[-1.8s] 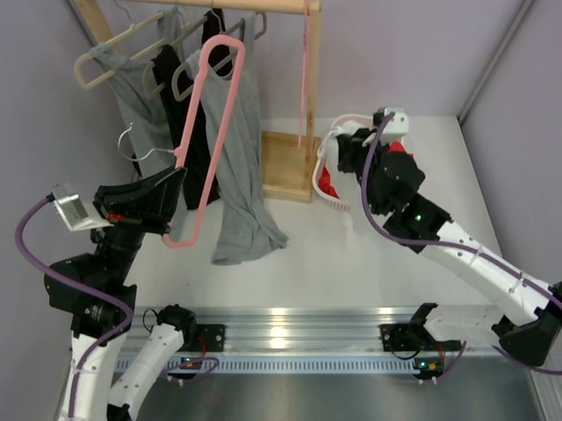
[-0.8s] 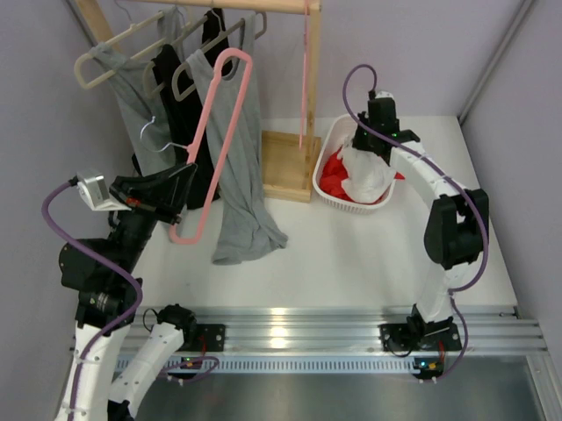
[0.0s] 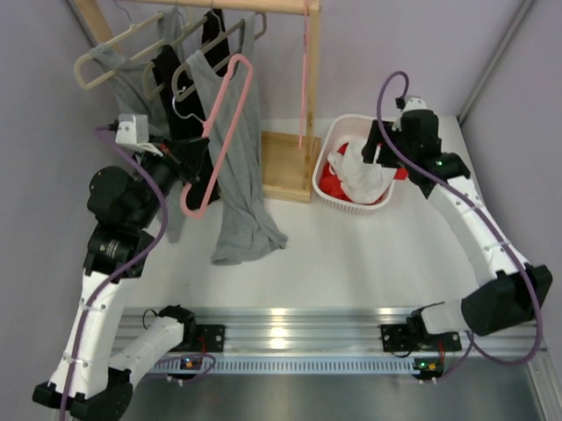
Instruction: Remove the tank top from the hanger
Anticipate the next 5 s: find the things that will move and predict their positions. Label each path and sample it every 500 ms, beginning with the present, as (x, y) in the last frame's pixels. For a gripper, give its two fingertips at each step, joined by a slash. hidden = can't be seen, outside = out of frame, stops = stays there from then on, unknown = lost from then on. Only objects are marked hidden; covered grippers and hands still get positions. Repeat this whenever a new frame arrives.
pink hanger: (217, 135) (231, 96) (251, 84) (272, 73) (287, 67) (292, 67) (293, 67) (291, 67) stops
robot's left gripper: (206, 138)/(206, 138) (224, 92)/(224, 92) (265, 67)/(266, 67) (272, 44)/(272, 44) (291, 51)/(291, 51) (296, 49)/(296, 49) (298, 46)/(298, 46) (297, 44)/(298, 44) (254, 50)/(274, 52) (203, 45)/(234, 45) (206, 29)/(235, 31)
robot's right gripper: (364, 151)/(388, 153) (372, 153)/(398, 153) (371, 155)/(399, 154) (378, 156)/(409, 153) (377, 157)/(408, 154) (377, 158)/(408, 154) (376, 158)/(407, 154) (375, 159)/(406, 155) (374, 160)/(404, 155) (371, 160)/(400, 156) (367, 156)/(396, 152)

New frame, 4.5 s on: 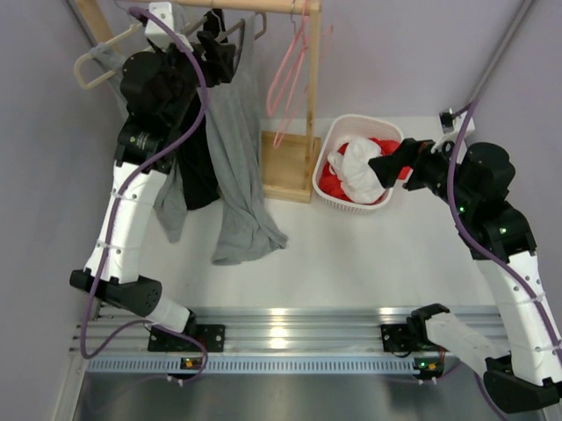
grey tank top: (239, 158) (240, 157) (241, 156) (247, 152) (250, 152) (250, 153) (249, 153) (249, 153) (249, 153) (249, 151) (247, 148)
grey hanger: (220, 54) (224, 53) (229, 52) (240, 51) (243, 53) (243, 54) (240, 54) (237, 54) (235, 54) (240, 53) (237, 51)
robot's left gripper: (203, 45)/(233, 45) (206, 29)/(235, 31) (205, 28)/(231, 29) (221, 34)/(230, 34) (234, 36)/(235, 37) (237, 37)/(238, 37) (233, 34)/(234, 34) (226, 29)/(236, 30) (228, 27)/(242, 30) (250, 35)/(250, 35) (240, 12)/(240, 12)
robot's right gripper: (371, 160)/(400, 156) (367, 156)/(396, 152) (363, 153)/(392, 149) (359, 154)/(388, 150) stops

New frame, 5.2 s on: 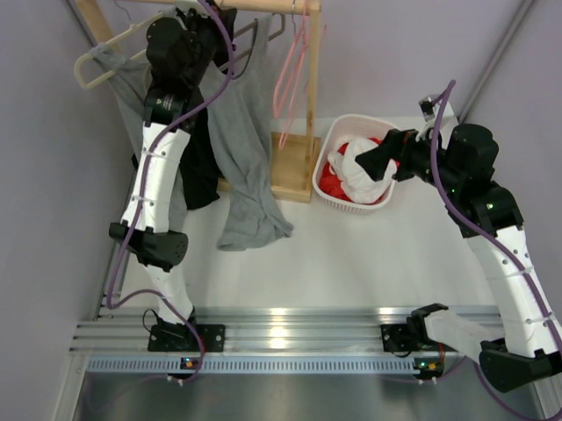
grey tank top: (247, 146) (247, 146) (249, 146) (253, 146) (255, 154) (257, 178) (259, 194) stops
grey hanger: (236, 50) (237, 50) (240, 50) (247, 51) (249, 72) (248, 129) (247, 166) stops
robot's left gripper: (233, 7)/(233, 7) (213, 5)/(240, 8) (211, 20)/(241, 27) (228, 33)/(241, 37) (236, 36)/(249, 38) (221, 22)/(242, 25) (225, 32)/(243, 34) (229, 90)/(251, 90) (228, 127)/(250, 120) (207, 142)/(231, 134) (208, 153)/(232, 146)
robot's right gripper: (357, 157)/(384, 151) (357, 158)/(384, 152) (354, 153)/(381, 147) (354, 153)/(380, 147) (354, 153)/(380, 147) (353, 153)/(380, 148) (353, 154)/(379, 148) (352, 160)/(377, 154) (352, 166)/(377, 160) (350, 168)/(374, 161) (347, 170)/(370, 163)

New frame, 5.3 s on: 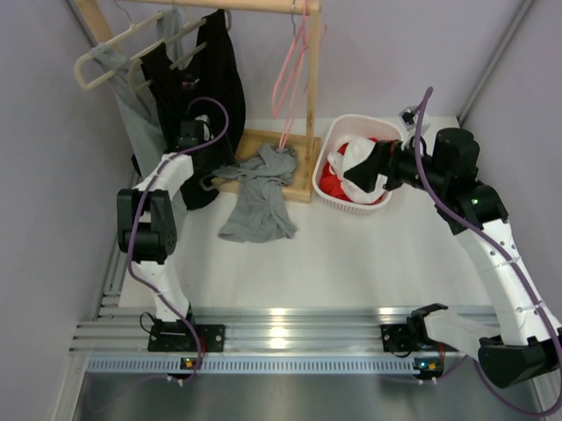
grey tank top: (259, 194) (260, 194) (263, 195) (263, 195) (263, 198) (263, 204) (264, 204) (267, 203) (270, 202) (266, 205) (251, 208)
grey hanger: (248, 169) (249, 170) (255, 170) (256, 170) (258, 169) (257, 184) (259, 196) (260, 198) (259, 196) (245, 195) (222, 199)
robot's left gripper: (212, 168)/(236, 160) (215, 170)/(240, 163) (226, 171)/(249, 167) (240, 166)/(240, 166) (254, 161)/(254, 161) (251, 164)/(251, 164) (242, 216)/(254, 212) (231, 219)/(252, 210) (260, 215)/(261, 214) (244, 203)/(245, 202) (223, 221)/(224, 221)
robot's right gripper: (345, 173)/(368, 166) (345, 177)/(368, 170) (346, 177)/(368, 170) (346, 177)/(368, 170) (346, 177)/(368, 171) (346, 181)/(367, 175) (346, 182)/(367, 176) (346, 183)/(367, 177) (346, 185)/(367, 179) (337, 209)/(356, 200) (290, 247)/(301, 227)

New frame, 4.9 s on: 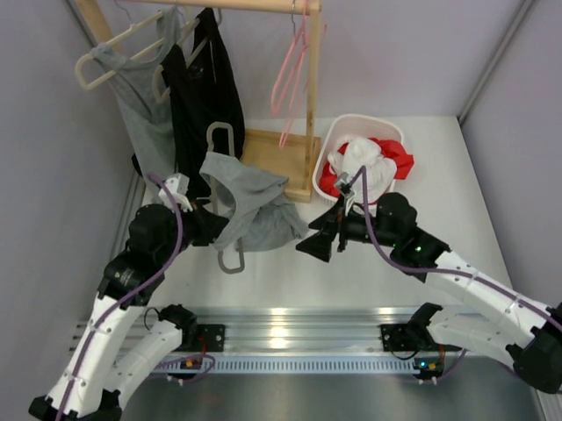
grey tank top: (253, 206) (244, 236) (250, 264) (253, 273) (249, 270) (248, 270) (250, 272) (249, 279) (245, 282) (240, 280) (243, 275)
grey hanger: (224, 197) (221, 217) (232, 245) (235, 255) (230, 248) (229, 243) (231, 242) (235, 253) (231, 261) (224, 252) (223, 246)
robot's left gripper: (225, 220)/(227, 220) (218, 247)/(219, 248) (226, 283)/(226, 284) (230, 287)/(230, 289) (227, 280)/(228, 281) (225, 274)/(226, 275) (228, 273)/(228, 274) (216, 265)/(217, 267) (207, 273)/(208, 275) (203, 265)/(204, 266) (205, 260)/(206, 261)
robot's right gripper: (297, 245)/(308, 226) (270, 258)/(276, 227) (290, 251)/(292, 206) (256, 247)/(253, 212) (254, 249)/(250, 219) (263, 259)/(254, 226) (238, 232)/(237, 231) (258, 245)/(258, 245) (243, 256)/(243, 256) (244, 267)/(246, 252) (250, 260)/(250, 260)

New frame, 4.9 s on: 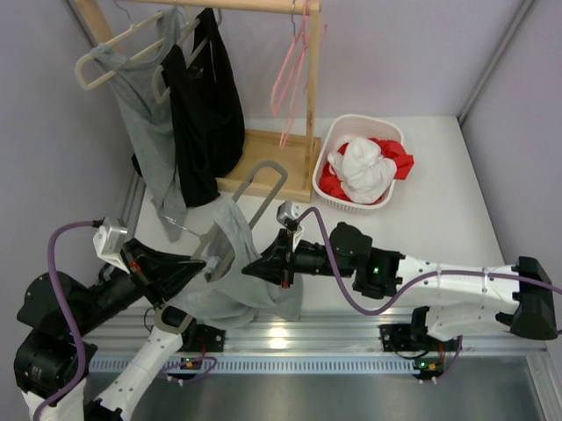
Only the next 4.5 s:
grey tank top: (239, 277) (260, 268) (276, 256) (275, 262) (271, 270) (266, 272) (262, 267) (262, 266) (266, 265) (270, 254)
grey hanger: (221, 245) (228, 252) (231, 256) (231, 252) (232, 250) (231, 248) (226, 240) (226, 240) (229, 242) (232, 245)
robot's left gripper: (204, 259)/(205, 260) (221, 259)/(222, 260) (222, 267)/(223, 269) (217, 269)/(218, 270) (216, 270)/(217, 271) (216, 267)/(217, 268) (215, 254)/(216, 255) (216, 256)/(218, 257) (218, 259)/(219, 260) (225, 265)/(226, 266)
robot's right gripper: (243, 268)/(243, 268) (289, 219)/(289, 219) (294, 180)/(294, 180) (322, 197)/(322, 197) (298, 241)/(307, 215) (263, 243)/(272, 213) (256, 240)/(272, 208) (240, 225)/(258, 194) (253, 198)/(253, 198) (265, 143)/(265, 143)

